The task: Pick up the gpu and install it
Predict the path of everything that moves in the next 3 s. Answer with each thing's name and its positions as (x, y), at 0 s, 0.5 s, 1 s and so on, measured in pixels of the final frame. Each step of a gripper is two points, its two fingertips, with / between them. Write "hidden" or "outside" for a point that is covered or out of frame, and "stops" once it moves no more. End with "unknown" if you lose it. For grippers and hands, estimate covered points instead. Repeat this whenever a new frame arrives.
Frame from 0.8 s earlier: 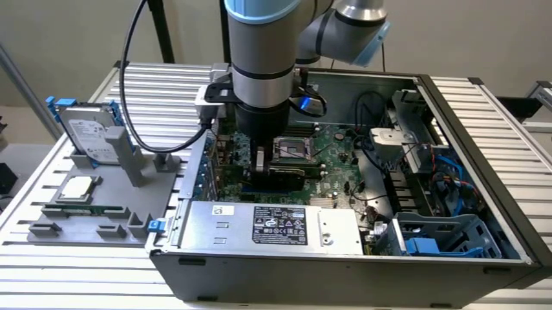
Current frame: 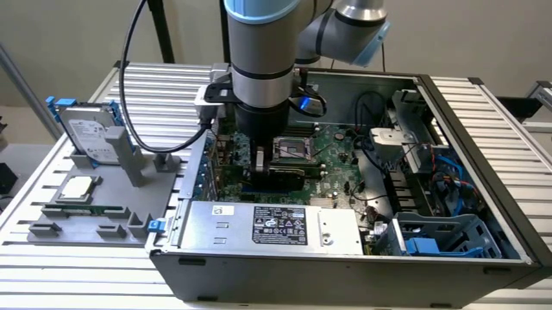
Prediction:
gripper: (262, 177)/(262, 177) (262, 177)/(262, 177) (263, 178)/(263, 178) (263, 178)/(263, 178) (263, 149)/(261, 188) (262, 162)/(262, 165) (262, 157)/(262, 157)

